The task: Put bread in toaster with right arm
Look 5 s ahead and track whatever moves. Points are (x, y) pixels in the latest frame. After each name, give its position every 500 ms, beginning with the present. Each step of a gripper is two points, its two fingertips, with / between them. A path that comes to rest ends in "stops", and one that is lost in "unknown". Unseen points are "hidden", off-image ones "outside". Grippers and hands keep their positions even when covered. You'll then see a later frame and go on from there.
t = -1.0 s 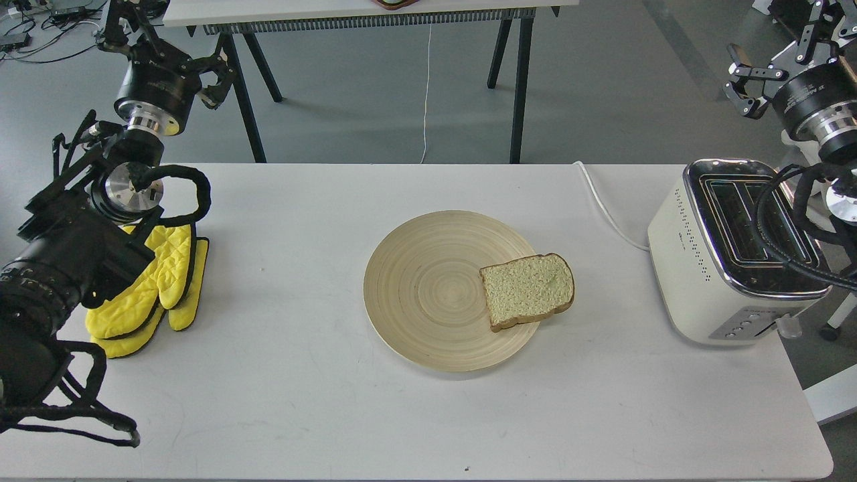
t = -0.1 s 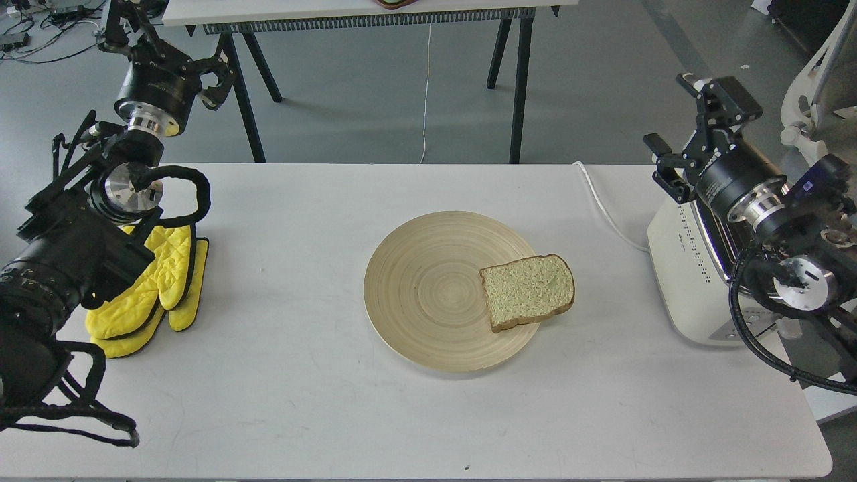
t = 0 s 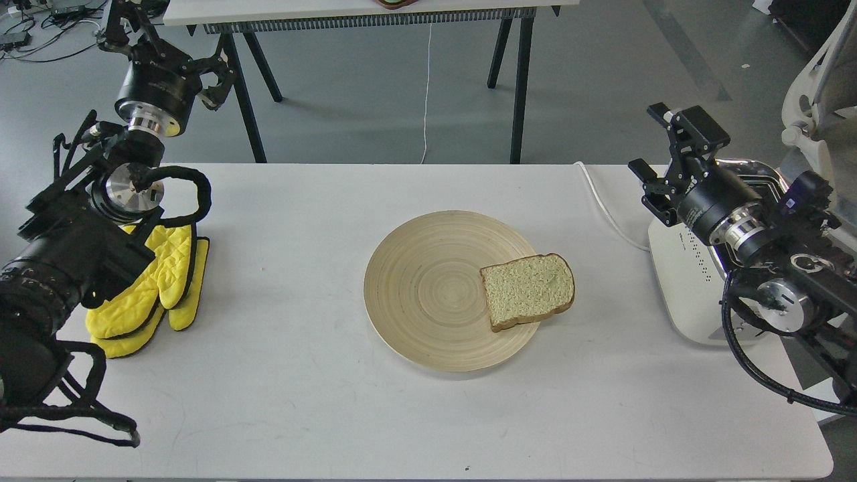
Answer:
slice of bread: (528, 291) (528, 291) (528, 291) (545, 282) (643, 237) (740, 192) (787, 186) (764, 202) (740, 218) stops
robot's right gripper: (652, 117)/(636, 166) (594, 239)/(605, 273) (570, 256)/(581, 280) (559, 275)/(562, 282) (568, 244)/(568, 245) (746, 126)/(747, 127) (832, 162)/(834, 163) (791, 177)/(798, 179) (762, 158)/(804, 168) (736, 5)/(730, 61) outside/(673, 53)

